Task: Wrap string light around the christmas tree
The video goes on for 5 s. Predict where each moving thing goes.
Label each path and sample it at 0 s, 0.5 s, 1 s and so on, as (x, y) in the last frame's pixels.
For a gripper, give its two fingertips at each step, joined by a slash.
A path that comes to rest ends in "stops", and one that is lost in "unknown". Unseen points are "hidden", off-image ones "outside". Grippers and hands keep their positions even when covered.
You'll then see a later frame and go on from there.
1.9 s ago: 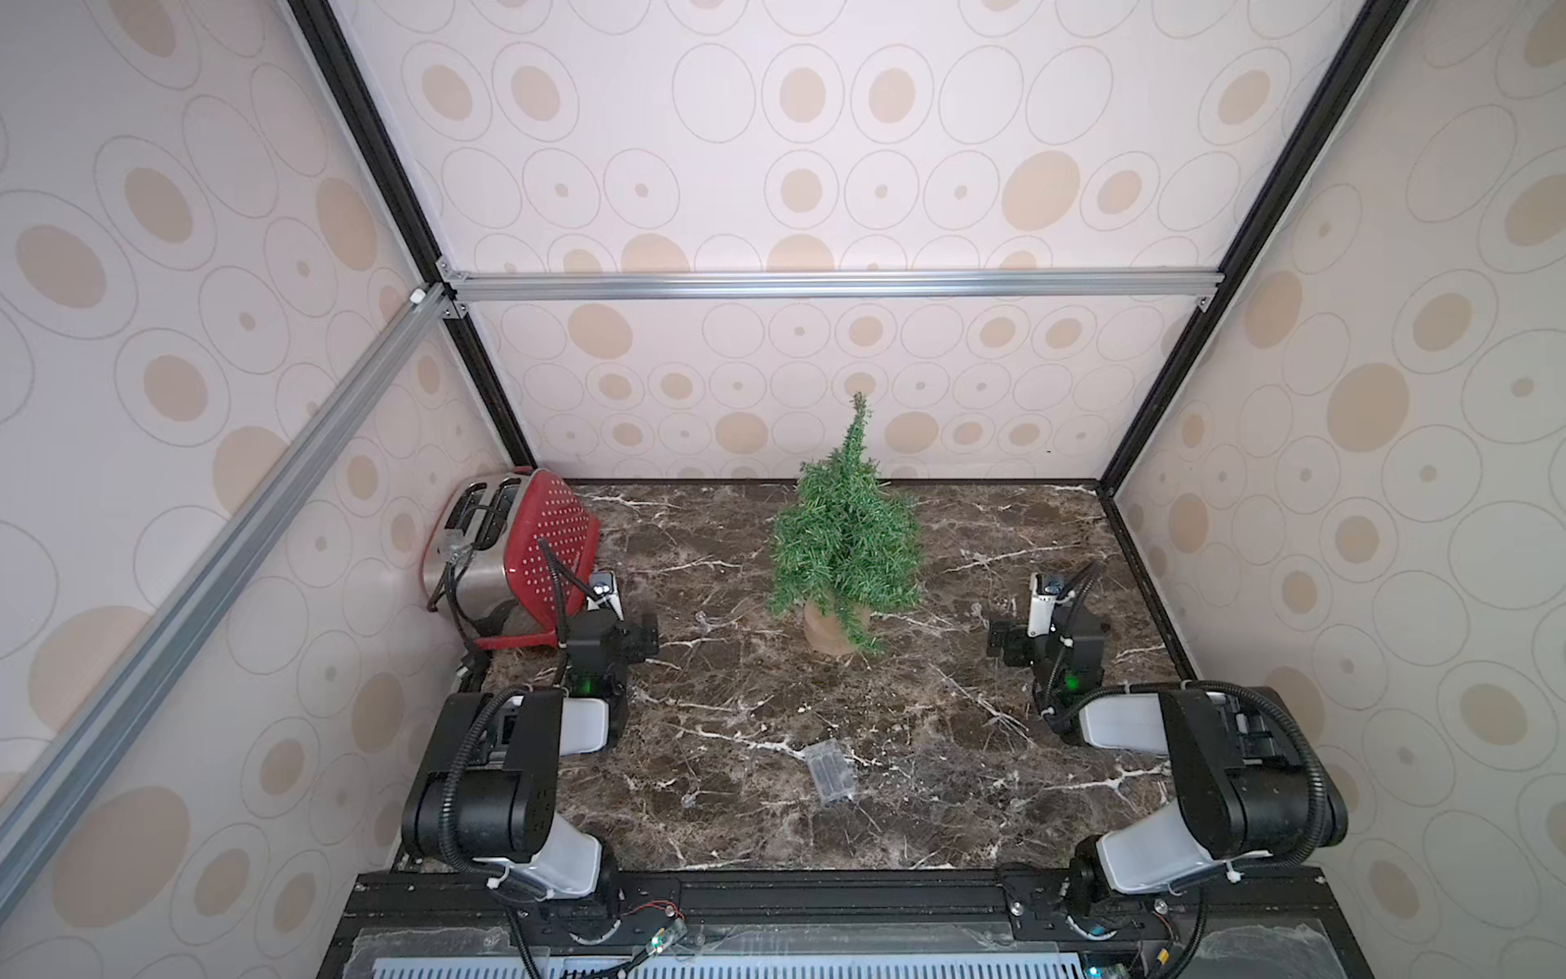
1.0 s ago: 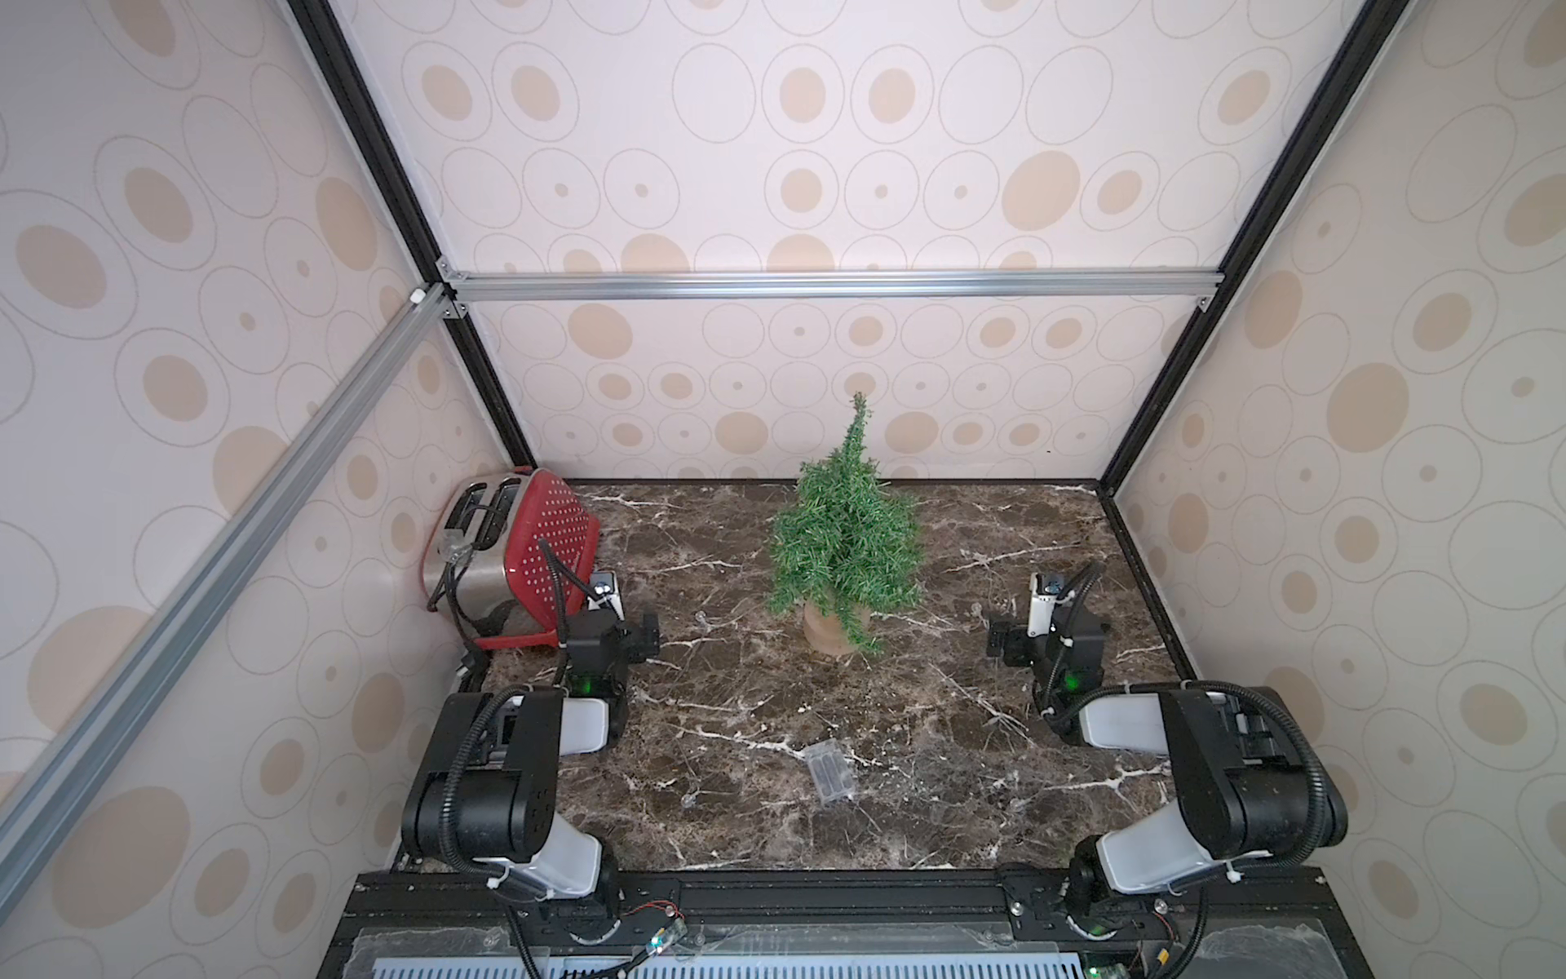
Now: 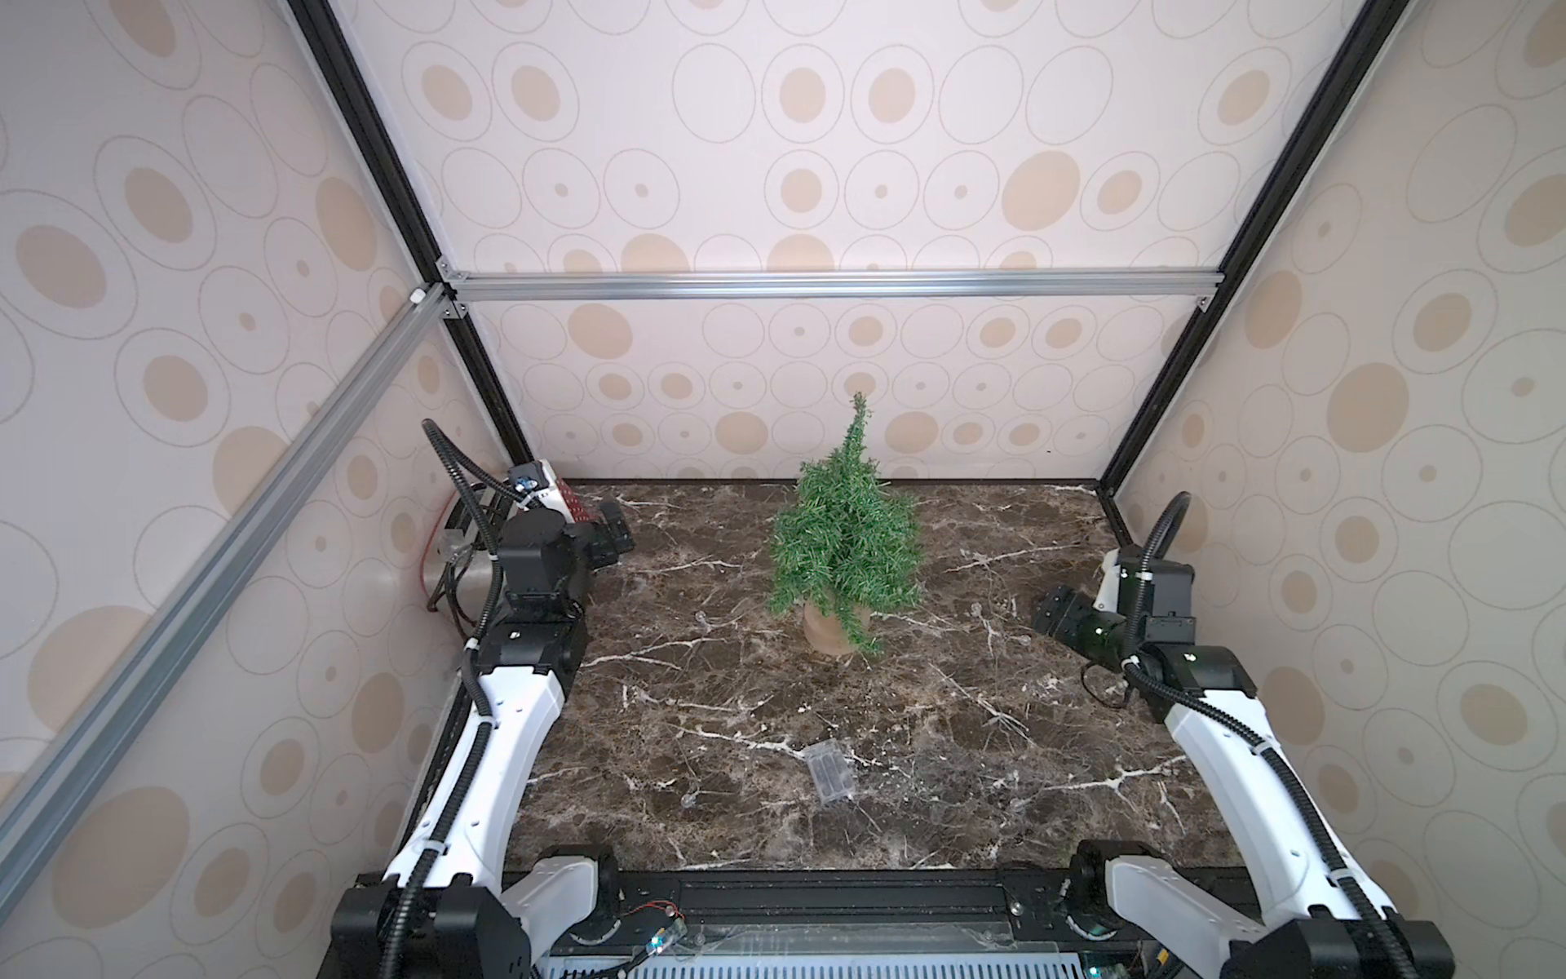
robot's left gripper: (544, 516)/(614, 497) (594, 512)/(659, 500) (624, 520)/(687, 511) (667, 621)/(716, 621) (677, 648)/(730, 653) (675, 630)/(735, 635) (665, 618)/(726, 624) (682, 630)/(733, 637) (687, 639)/(713, 643) (696, 641)/(705, 642) (702, 621)/(704, 622)
robot's right gripper: (1034, 602)/(1081, 628) (1009, 657)/(1047, 673) (1001, 643)/(1019, 652) (1002, 640)/(1014, 646) (1004, 637)/(1004, 637) (1007, 630)/(1007, 630) (1009, 613)/(1009, 613) (1020, 604)/(1021, 604) (1021, 606)/(1022, 607) (1021, 602)/(1022, 603) (1034, 563)/(1035, 563)

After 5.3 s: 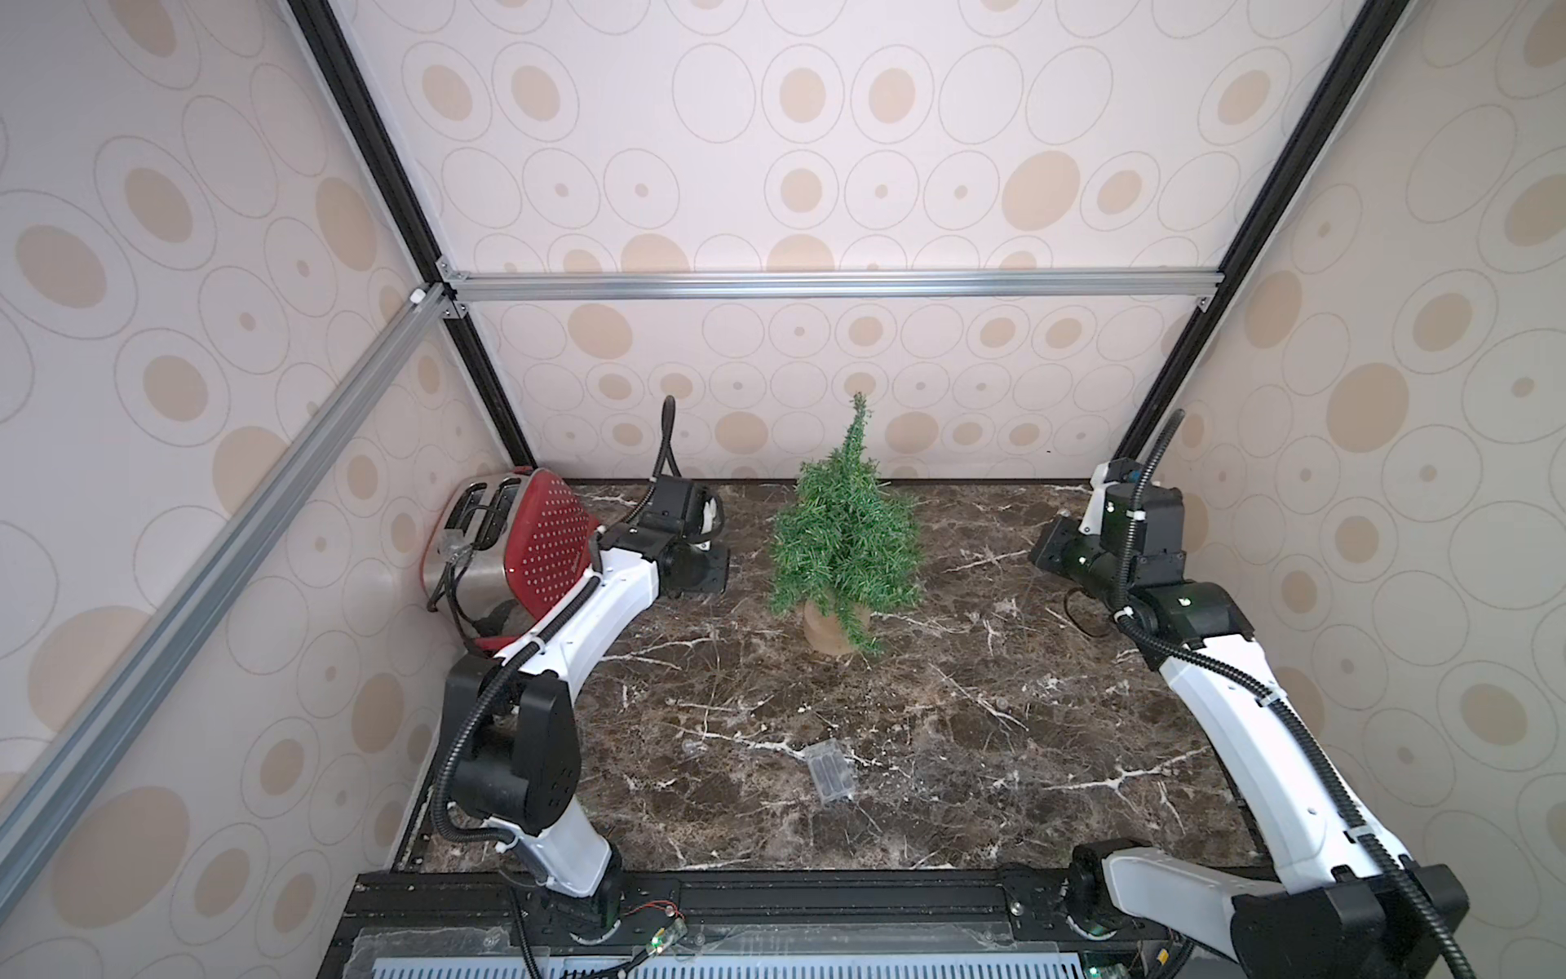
string light with clear battery box: (832, 649) (837, 627) (840, 610) (843, 598) (842, 597) (834, 612) (825, 628) (821, 637) (814, 640) stops
robot's left gripper: (708, 572)/(710, 572) (710, 494)/(712, 494) (703, 468)/(705, 467) (690, 425)/(692, 425) (682, 404)/(683, 404) (721, 497)/(723, 496) (787, 573)/(789, 574) (784, 582)/(824, 592) (739, 584)/(791, 623) (770, 568)/(809, 596) (787, 567)/(790, 569)
robot's right gripper: (1046, 529)/(1046, 529) (1078, 421)/(1079, 422) (1057, 367)/(1057, 367) (1075, 274)/(1076, 275) (1107, 282)/(1108, 283) (965, 394)/(966, 394) (852, 459)/(853, 459) (832, 455)/(833, 455) (787, 446)/(787, 446) (776, 446)/(777, 446) (772, 446)/(773, 446)

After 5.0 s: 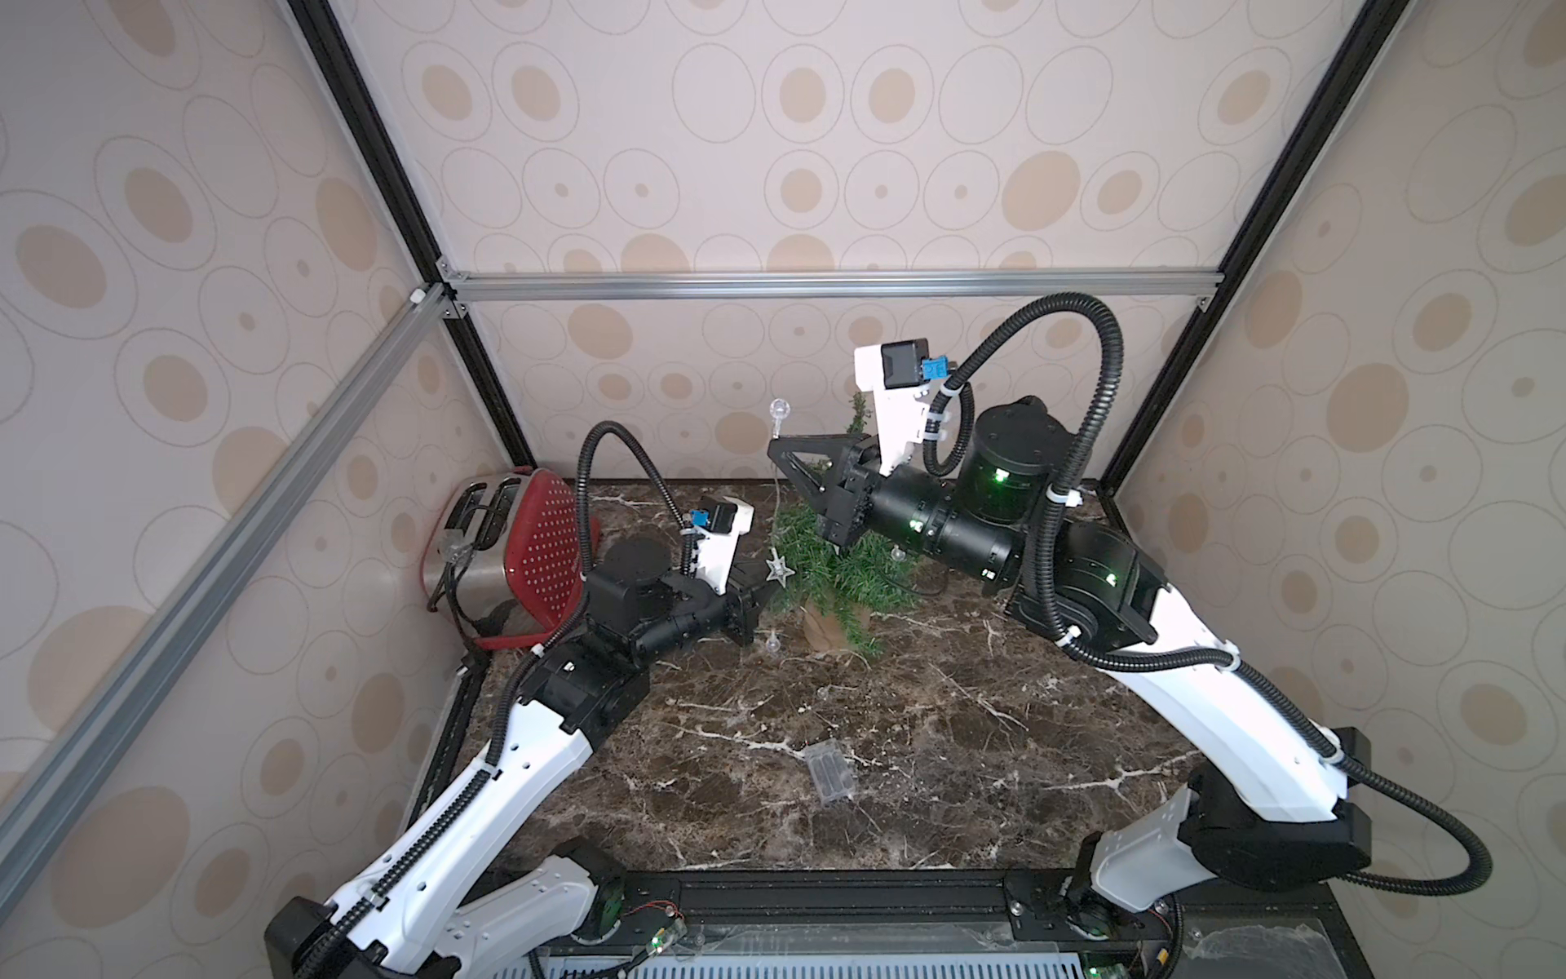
string light with clear battery box: (807, 639) (803, 636) (804, 633) (820, 635) (837, 645) (836, 654) (828, 654) (821, 657) (810, 660) (820, 617) (844, 567)
robot's left gripper: (787, 567)/(790, 569) (719, 571)/(721, 571) (701, 502)/(703, 503) (759, 426)/(761, 426) (824, 428)/(825, 429) (800, 443)/(840, 451) (739, 414)/(799, 423) (671, 438)/(740, 442) (636, 500)/(710, 502) (657, 519)/(725, 523) (704, 571)/(760, 586)
robot's right gripper: (772, 446)/(773, 446) (769, 466)/(770, 466) (748, 504)/(780, 497) (851, 585)/(886, 568) (869, 692)/(905, 669) (850, 745)/(894, 719) (822, 786)/(873, 750) (817, 783)/(857, 760) (793, 783)/(819, 760) (823, 675)/(858, 648) (849, 532)/(898, 504)

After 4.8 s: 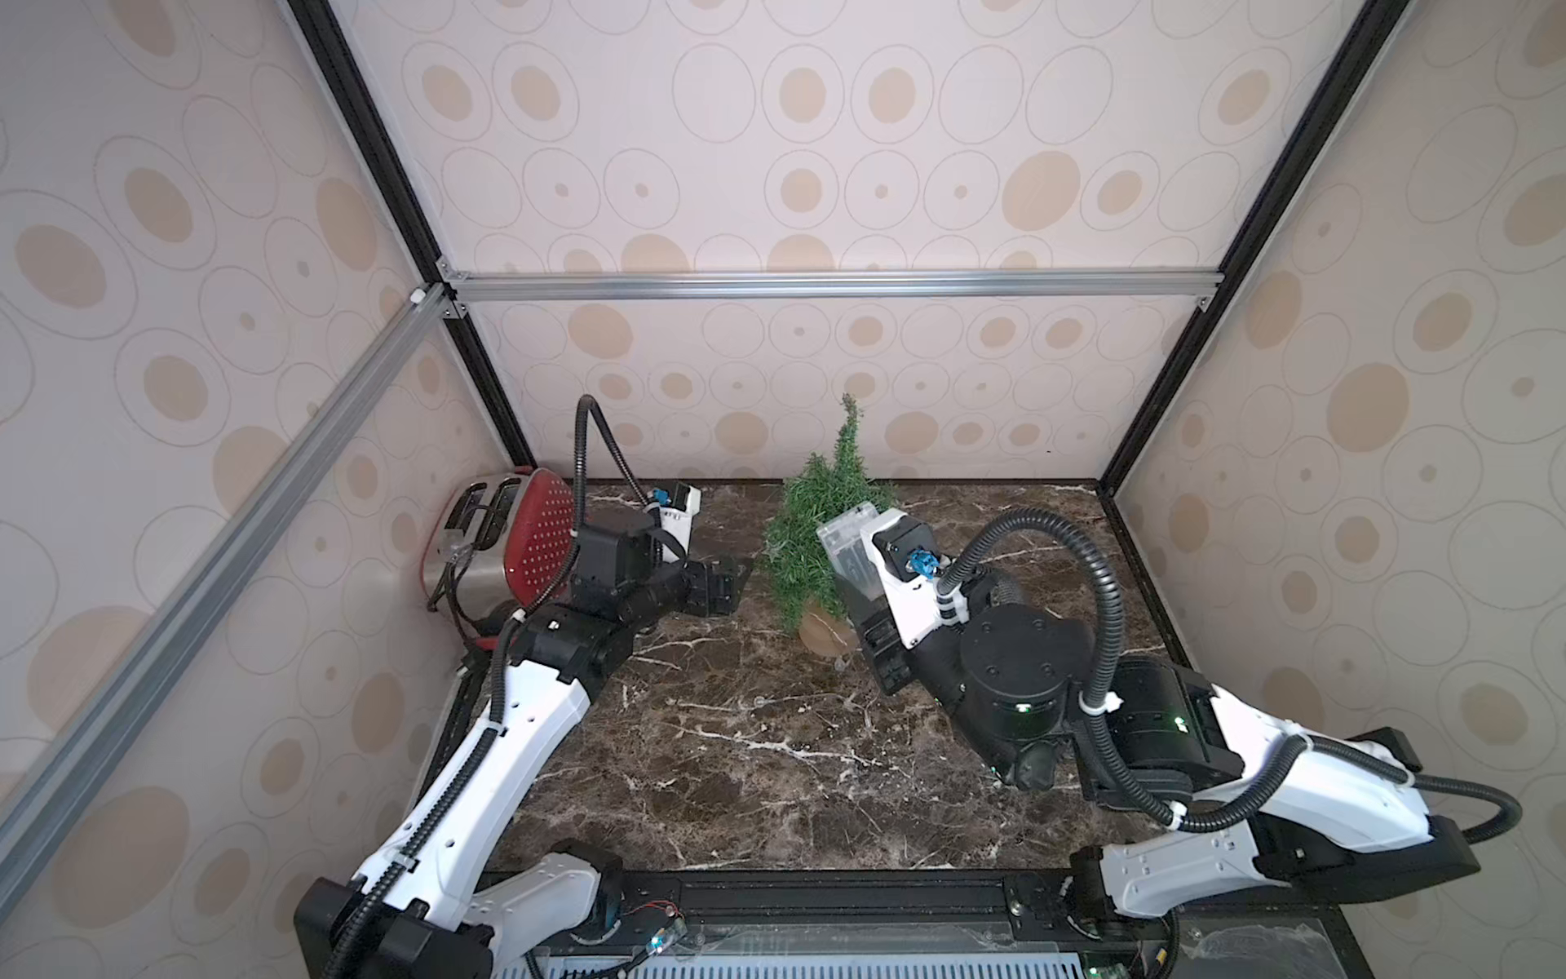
string light with clear battery box: (834, 583) (862, 535) (889, 507) (903, 504) (868, 502) (826, 512) (819, 514) (822, 509) (819, 509) (817, 508) (806, 528)
robot's left gripper: (690, 552)/(749, 563) (752, 595)/(801, 629) (742, 585)/(793, 628) (724, 550)/(784, 586) (714, 550)/(777, 577) (717, 560)/(779, 580) (740, 565)/(798, 583) (770, 563)/(823, 580) (784, 565)/(835, 577) (792, 559)/(844, 571) (727, 561)/(790, 579)
robot's right gripper: (844, 573)/(888, 545) (892, 463)/(950, 435) (956, 389)/(1014, 371) (1025, 329)/(1075, 326) (891, 335)/(927, 334) (760, 399)/(793, 390) (770, 406)/(804, 396) (763, 386)/(798, 379) (757, 387)/(791, 381) (747, 382)/(780, 378) (727, 449)/(760, 443)

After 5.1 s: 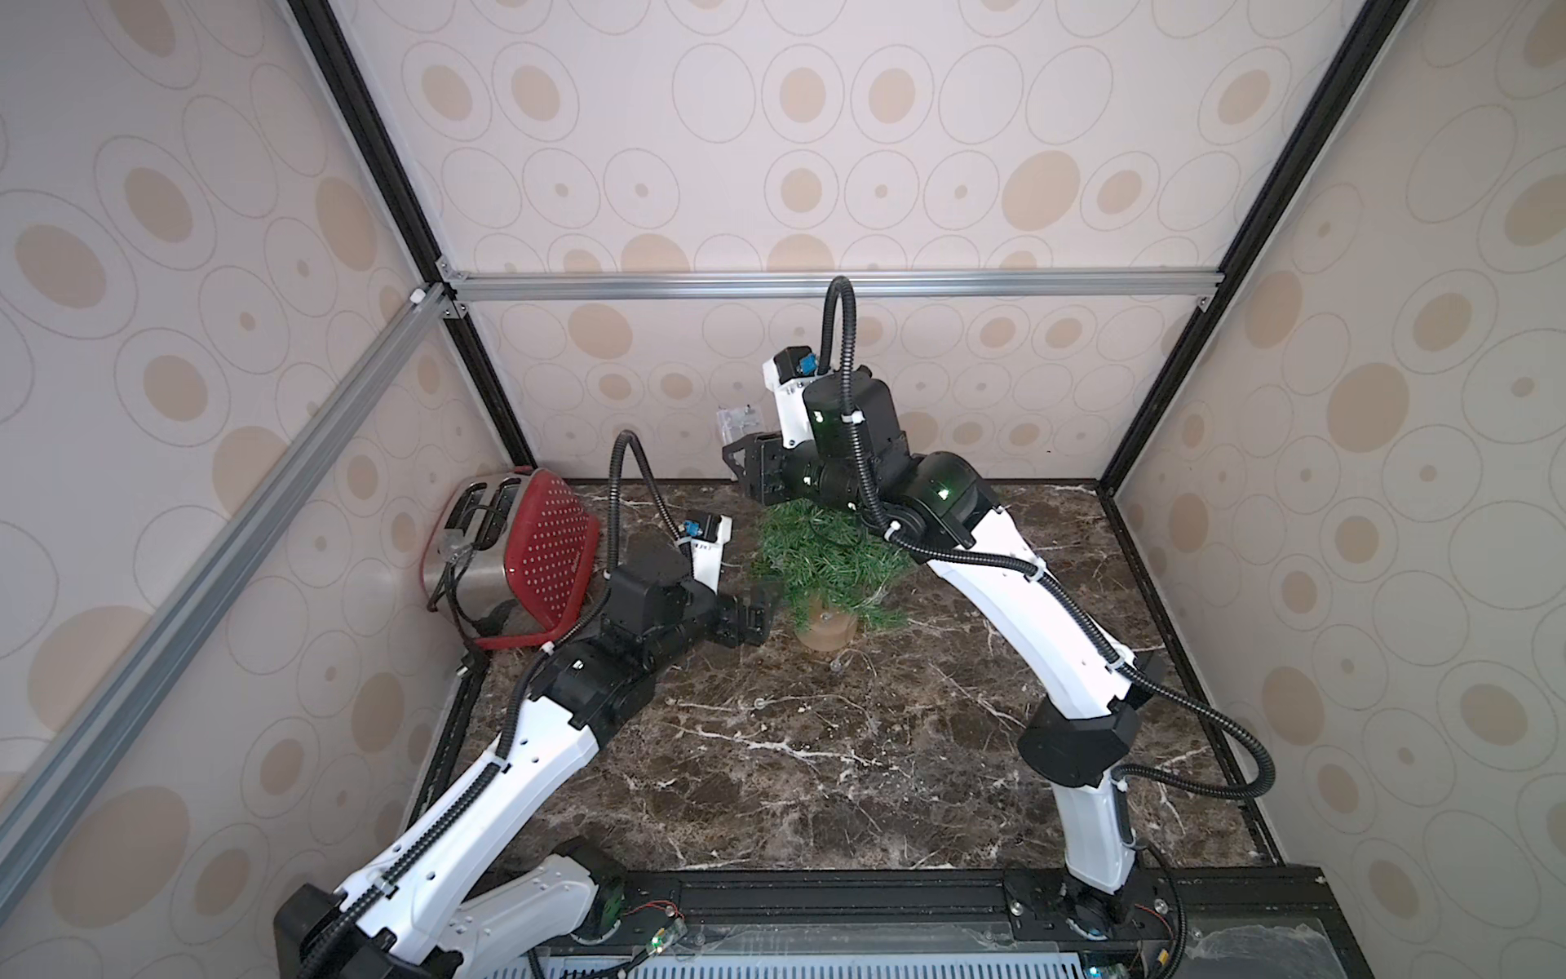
string light with clear battery box: (805, 531) (806, 556) (808, 581) (809, 594) stops
robot's left gripper: (717, 571)/(781, 587) (631, 620)/(705, 623) (622, 636)/(696, 630) (617, 635)/(691, 629) (609, 633)/(684, 627) (619, 635)/(693, 632) (668, 656)/(731, 660) (694, 665)/(753, 675) (705, 663)/(760, 684) (743, 643)/(790, 687) (767, 632)/(807, 675)
robot's right gripper: (729, 451)/(762, 445) (721, 512)/(755, 507) (727, 553)/(759, 550) (713, 557)/(755, 553) (701, 547)/(749, 539) (787, 646)/(824, 614) (830, 730)/(860, 704) (831, 716)/(860, 695) (845, 701)/(846, 700) (838, 662)/(838, 662) (833, 647)/(834, 646)

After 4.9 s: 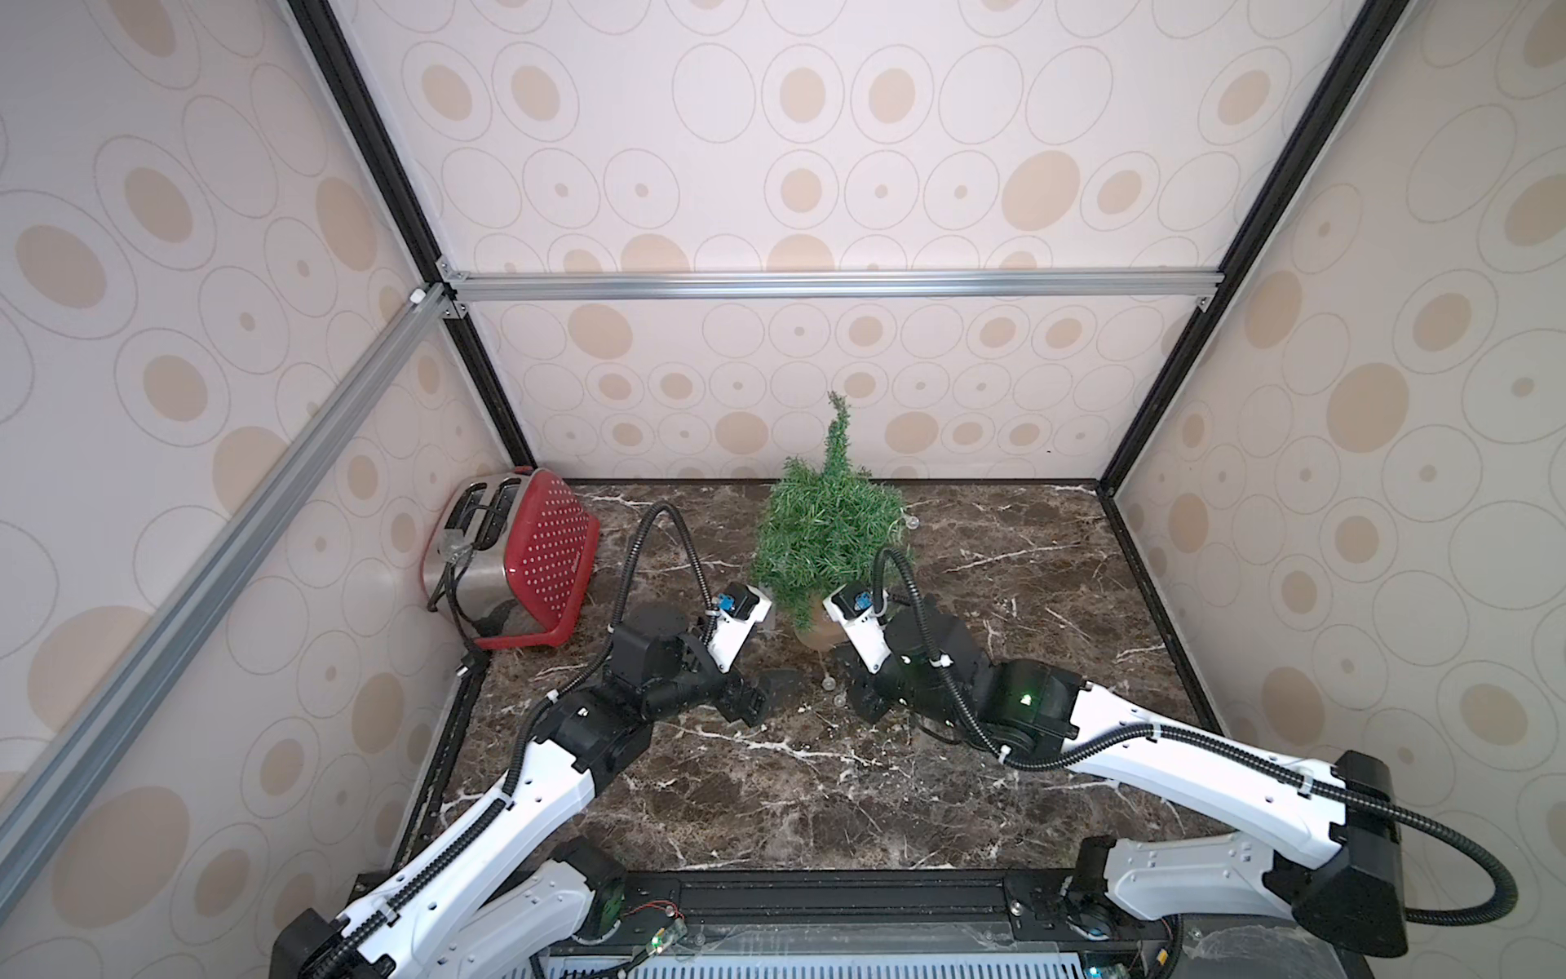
string light with clear battery box: (810, 595) (809, 590) (805, 579) (800, 564) (800, 551) (805, 544) (814, 548) (810, 551) (799, 548) stops
robot's left gripper: (760, 634)/(801, 676) (790, 641)/(816, 671) (779, 575)/(781, 577) (719, 452)/(721, 453) (743, 395)/(745, 396) (800, 351)/(801, 351) (876, 394)/(878, 395) (863, 402)/(895, 429) (830, 369)/(880, 414) (690, 335)/(763, 355) (616, 509)/(692, 518)
robot's right gripper: (835, 651)/(835, 650) (827, 646)/(827, 646) (819, 585)/(820, 584) (766, 480)/(767, 479) (776, 448)/(804, 437) (850, 469)/(883, 455) (930, 499)/(967, 490) (952, 508)/(992, 502) (963, 521)/(1004, 515) (958, 552)/(1029, 540) (974, 564)/(1042, 553)

